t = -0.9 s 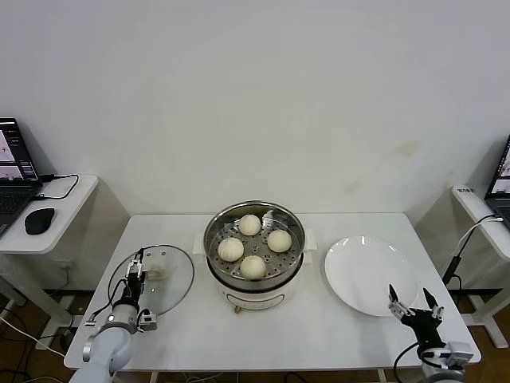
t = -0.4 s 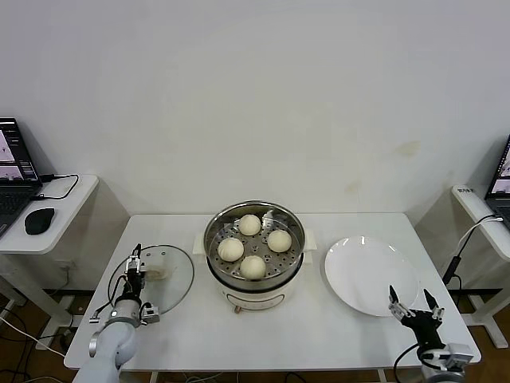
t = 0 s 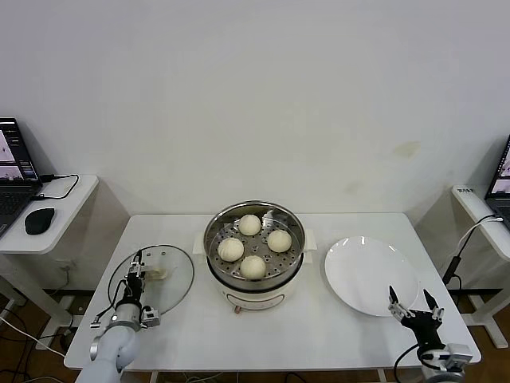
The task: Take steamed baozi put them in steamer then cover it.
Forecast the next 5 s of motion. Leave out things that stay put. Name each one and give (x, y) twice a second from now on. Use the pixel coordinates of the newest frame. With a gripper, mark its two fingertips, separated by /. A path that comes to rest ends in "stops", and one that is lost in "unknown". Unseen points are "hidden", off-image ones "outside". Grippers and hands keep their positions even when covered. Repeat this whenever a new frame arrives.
glass lid with cream handle: (151, 280) (146, 279) (136, 273) (155, 259) (174, 246) (206, 235) (243, 231) (258, 234) stops
robot's left gripper: (142, 248)/(145, 263) (142, 257)/(143, 261) (133, 253)/(134, 254) (125, 230)/(125, 231) (136, 213)/(137, 216) (188, 209)/(189, 211) (238, 198)/(238, 200) (255, 204)/(255, 206) (255, 208)/(256, 210) (251, 206)/(251, 209) (251, 210)/(251, 212)
robot's right gripper: (428, 293)/(396, 287) (429, 293)/(397, 288) (429, 287)/(396, 281) (429, 282)/(396, 276) (427, 282)/(396, 275) (434, 284)/(402, 276) (439, 284)/(407, 276) stops

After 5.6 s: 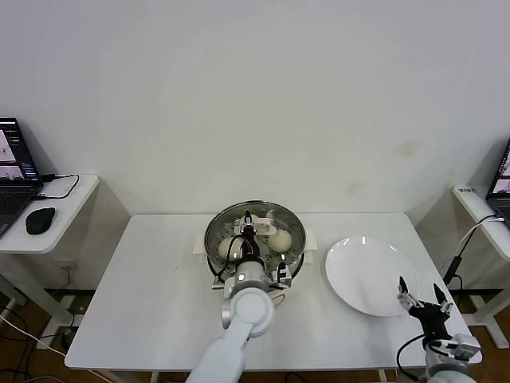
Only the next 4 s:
robot's left gripper: (251, 211)/(252, 213) (253, 211)/(253, 213) (254, 212)/(255, 218) (253, 206)/(256, 227) (232, 202)/(241, 227) (162, 215)/(193, 235) (139, 275)/(175, 283) (134, 304)/(171, 310) (131, 310)/(169, 315)
robot's right gripper: (438, 287)/(407, 278) (441, 288)/(409, 279) (444, 289)/(412, 280) (443, 290)/(411, 281) (435, 289)/(403, 282) (408, 286)/(376, 285) (393, 291)/(362, 291) (389, 302)/(356, 303) (385, 304)/(352, 306)

